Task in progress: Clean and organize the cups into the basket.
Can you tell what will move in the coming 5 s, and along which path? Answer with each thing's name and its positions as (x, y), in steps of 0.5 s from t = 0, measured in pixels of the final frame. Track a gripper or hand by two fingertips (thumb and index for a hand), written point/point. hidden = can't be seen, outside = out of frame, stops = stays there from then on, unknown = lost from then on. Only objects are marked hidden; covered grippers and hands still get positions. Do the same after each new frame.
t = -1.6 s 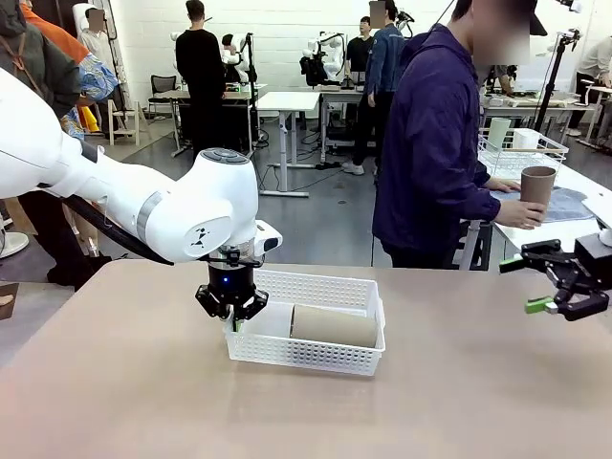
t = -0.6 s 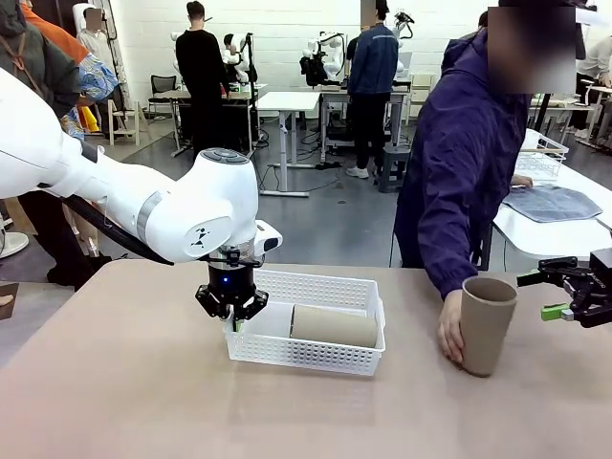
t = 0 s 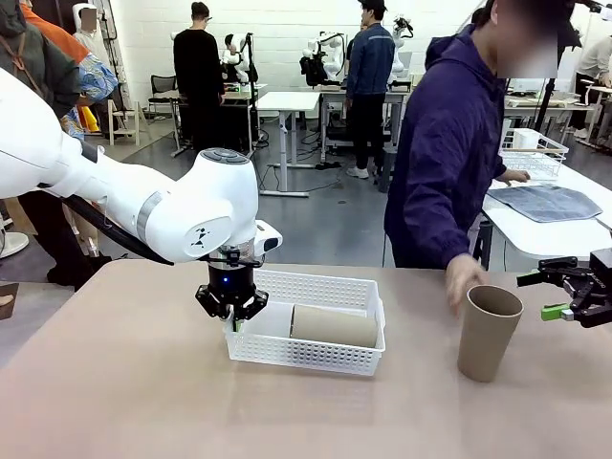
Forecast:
brown cup: (489, 333) (489, 333) (489, 333) (489, 333) (489, 333) (489, 333) (489, 333) (489, 333) (487, 331) (507, 282) (530, 250)
light green cup: (497, 135) hidden hidden hidden hidden hidden hidden (526, 133) (516, 138) (515, 140) (521, 143)
blue cloth: (543, 203) (535, 196) (528, 189) (526, 163) (526, 132) (537, 118) (539, 129) (535, 141) (523, 148) (522, 150) (529, 153)
hand on the left: (512, 182)/(527, 181) outside outside outside outside outside outside (535, 117)/(543, 122) outside outside outside
hand on the right: (485, 283)/(457, 311) outside outside outside outside outside outside (549, 141)/(562, 147) (528, 144)/(536, 151) (526, 142)/(535, 148) (534, 144)/(544, 149)
robot's right gripper: (519, 284)/(541, 313) (519, 284)/(541, 313) (520, 293)/(543, 323) (522, 320)/(546, 353) (494, 323)/(519, 355) (476, 323)/(505, 353) (471, 329)/(502, 357) (462, 342)/(480, 357) (462, 340)/(483, 358) (477, 293)/(502, 314) (510, 236)/(536, 256)

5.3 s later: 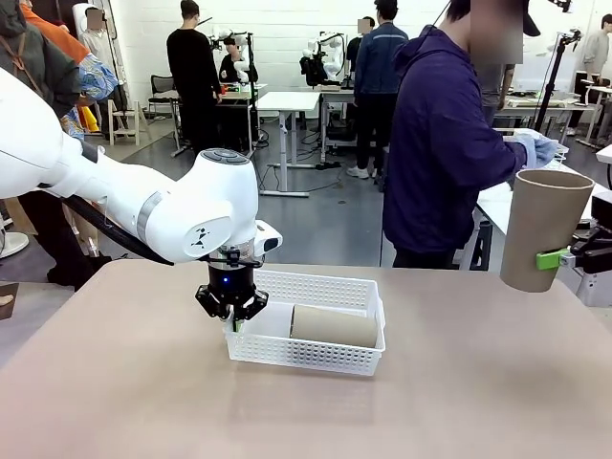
brown cup: (543, 230) (518, 219) (382, 190) (348, 237) (342, 260) (340, 268) (339, 277) (337, 285) (334, 292) (331, 299) (330, 302)
blue cloth: (534, 154) (528, 161) (525, 171) (521, 148) (516, 154) hidden hidden hidden hidden (547, 167) (546, 170)
hand on the right: (538, 144)/(550, 150) (528, 147)/(537, 154) outside outside outside outside outside outside outside outside outside
robot's right gripper: (510, 241)/(536, 260) (498, 236)/(519, 253) (389, 206)/(388, 217) (354, 252)/(351, 260) (352, 274)/(352, 281) (351, 279)/(351, 288) (342, 287)/(343, 300) (344, 290)/(346, 307) (345, 283)/(349, 299) (363, 254)/(376, 275) (482, 247)/(519, 278)

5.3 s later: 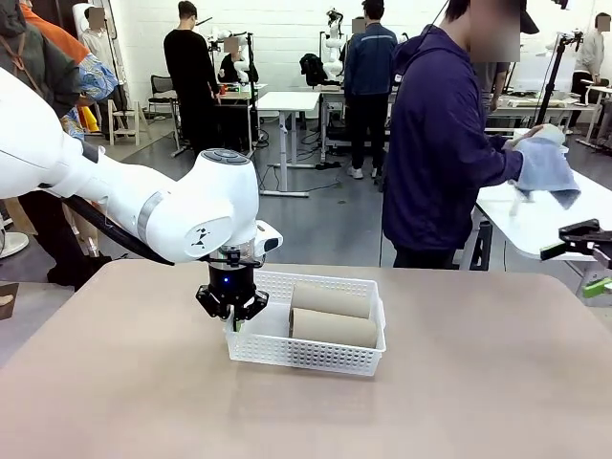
light green cup: (541, 144) (538, 140) (531, 164) (525, 223) (515, 308) (513, 325) (513, 325) (513, 325) (513, 325) (508, 325) (507, 325)
blue cloth: (545, 172) (534, 188) (539, 209) (538, 208) (535, 206) (531, 206) (530, 204) (536, 195) (550, 158) (541, 190) (540, 206)
hand on the left: (517, 144)/(543, 126) (521, 145)/(536, 120) (523, 155)/(542, 144) (531, 170)/(560, 176) (540, 184)/(565, 183) (516, 185)/(536, 185) (502, 182)/(513, 180) (505, 163)/(517, 160) (509, 124)/(519, 117) (494, 155)/(501, 150) outside
hand on the right: (534, 155)/(545, 161) (532, 179)/(536, 188) (532, 194)/(539, 204) (516, 225)/(525, 239) (497, 304)/(498, 327) (518, 256)/(522, 271) (513, 202)/(519, 210) (525, 189)/(531, 199) (567, 142)/(575, 151) (547, 178)/(552, 188) (585, 205)/(589, 216)
robot's right gripper: (544, 257)/(582, 291) (549, 255)/(581, 285) (550, 253)/(582, 283) (550, 253)/(582, 283) (550, 253)/(582, 283) (550, 253)/(582, 283) (550, 268)/(578, 297) (533, 291)/(560, 320) (516, 305)/(544, 333) (494, 317)/(526, 344) (489, 322)/(522, 348)

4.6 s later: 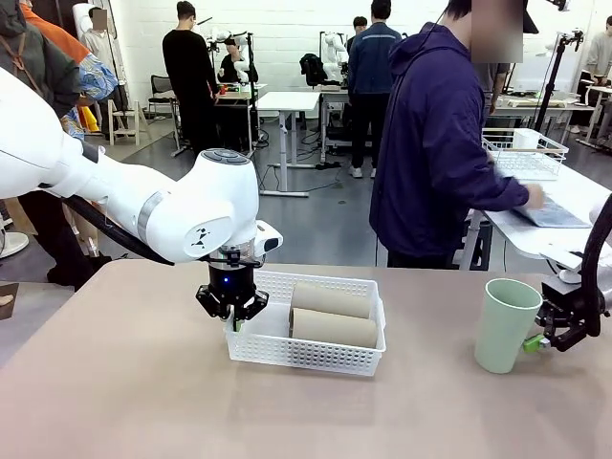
light green cup: (507, 325) (507, 325) (507, 325) (506, 324) (518, 292) (540, 231) (542, 223) (523, 220) (428, 204) (381, 226) (378, 229)
blue cloth: (538, 201) (540, 206) (540, 206) (537, 204) (537, 205) (537, 208) hidden hidden (550, 214) stops
hand on the left: (490, 164)/(496, 161) outside outside (494, 187)/(502, 186) (498, 183)/(507, 178) outside outside outside outside (506, 190)/(517, 186) (506, 190)/(517, 186)
hand on the right: (539, 189)/(544, 200) (583, 204)/(588, 214) (572, 198)/(580, 205) (548, 182)/(549, 192) (543, 182)/(540, 192) outside outside outside (552, 237)/(572, 251) stops
robot's right gripper: (492, 320)/(524, 346) (488, 322)/(522, 348) (479, 326)/(515, 352) (484, 340)/(494, 347) (485, 309)/(518, 329) (508, 235)/(543, 248) (508, 234)/(542, 247) (507, 233)/(540, 247) (426, 219)/(438, 229) (384, 243)/(387, 253) (382, 245)/(384, 256)

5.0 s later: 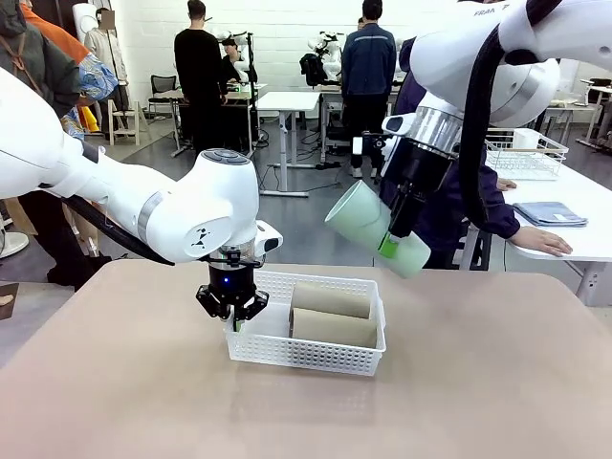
light green cup: (378, 229) (370, 229) (351, 251) (344, 267) (339, 279) (336, 287) (336, 294) (338, 298) stops
robot's right gripper: (382, 245)/(384, 256) (374, 244)/(375, 258) (357, 259)/(358, 279) (350, 274)/(351, 294) (345, 283)/(346, 303) (342, 291)/(342, 312) (339, 286)/(340, 310) (355, 253)/(359, 278) (431, 257)/(454, 285) (451, 271)/(474, 299) (451, 271)/(474, 300)

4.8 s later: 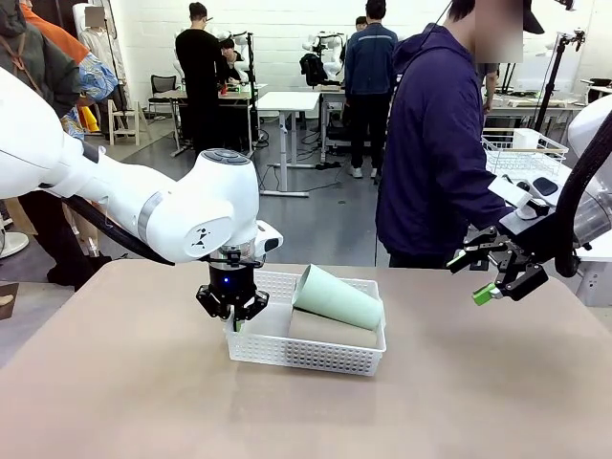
light green cup: (338, 298) (338, 298) (338, 298) (338, 298) (338, 298) (338, 298) (338, 298) (317, 297) (284, 296) (236, 293) (203, 290)
white plastic basket: (305, 322) (305, 322) (305, 322) (305, 322) (305, 322) (305, 322) (305, 322) (285, 321) (251, 320) (202, 317) (168, 313)
brown cup: (332, 333) (332, 333) (332, 333) (332, 333) (332, 333) (332, 333) (332, 333) (310, 332) (274, 330) (224, 327) (190, 324)
robot's left gripper: (236, 330)/(233, 329) (236, 330)/(233, 329) (236, 330)/(233, 329) (236, 330)/(233, 329) (236, 330)/(233, 329) (236, 330)/(233, 329) (236, 330)/(233, 329) (236, 330)/(233, 329) (206, 329)/(203, 329) (132, 329)/(129, 328) (98, 325)/(96, 324)
robot's right gripper: (451, 271)/(474, 300) (451, 271)/(474, 300) (451, 271)/(474, 300) (460, 281)/(487, 302) (546, 308)/(578, 289) outside outside stops

